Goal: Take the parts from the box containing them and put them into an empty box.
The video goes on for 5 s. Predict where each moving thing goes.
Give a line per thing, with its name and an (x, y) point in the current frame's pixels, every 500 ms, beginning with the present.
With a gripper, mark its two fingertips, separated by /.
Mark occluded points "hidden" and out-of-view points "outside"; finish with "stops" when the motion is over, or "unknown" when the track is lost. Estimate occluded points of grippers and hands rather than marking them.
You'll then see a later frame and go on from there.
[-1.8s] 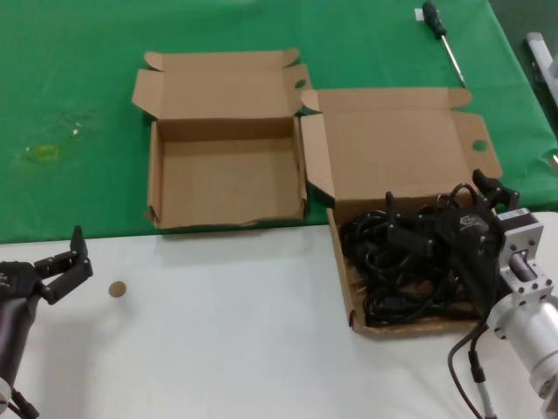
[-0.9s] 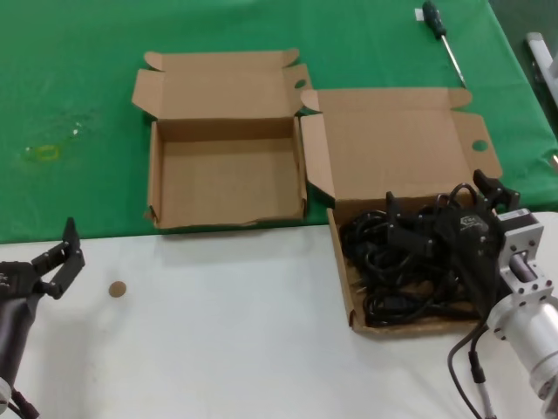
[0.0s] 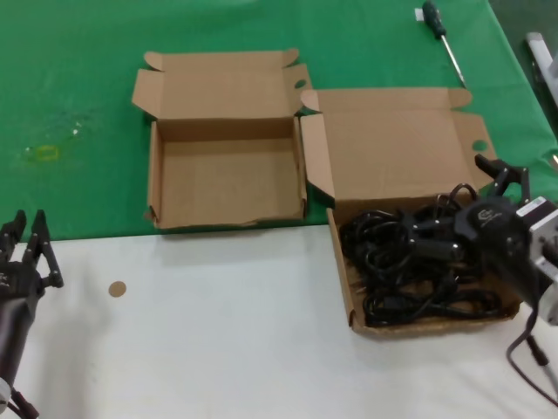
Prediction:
black bundled power cord: (419, 235) (419, 235) (419, 235) (419, 235) (419, 234) (418, 233) (418, 232) (419, 231) (414, 201) (370, 161) (276, 153)
robot's right gripper: (405, 209)/(480, 161) (424, 223)/(480, 149) (437, 256)/(454, 165) (452, 265)/(440, 179) (443, 271)/(426, 191) (435, 261)/(420, 201) (429, 253)/(420, 220) (428, 250)/(424, 236) (429, 210)/(427, 197) (368, 172)/(367, 159) (281, 164)/(280, 150)

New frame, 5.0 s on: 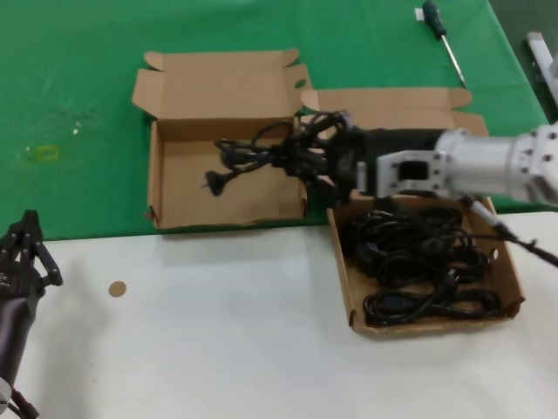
black bundled power cord: (276, 153) (229, 167) (234, 163) (237, 166) stops
robot's left gripper: (30, 217)/(37, 216) (30, 217)/(37, 216) (30, 217)/(37, 216) (30, 217)/(37, 216) (30, 217)/(37, 216) (30, 217)/(37, 216) (24, 218)/(43, 217) (11, 221)/(55, 218) outside/(71, 223) outside/(78, 227) outside/(79, 228)
robot's right gripper: (281, 164)/(280, 150) (234, 174)/(233, 161) (240, 169)/(238, 158) (238, 167)/(237, 151) (244, 177)/(241, 139) (254, 187)/(250, 123) (257, 197)/(267, 113) (265, 195)/(299, 115) (289, 192)/(345, 125) (329, 192)/(401, 143) (380, 197)/(462, 170)

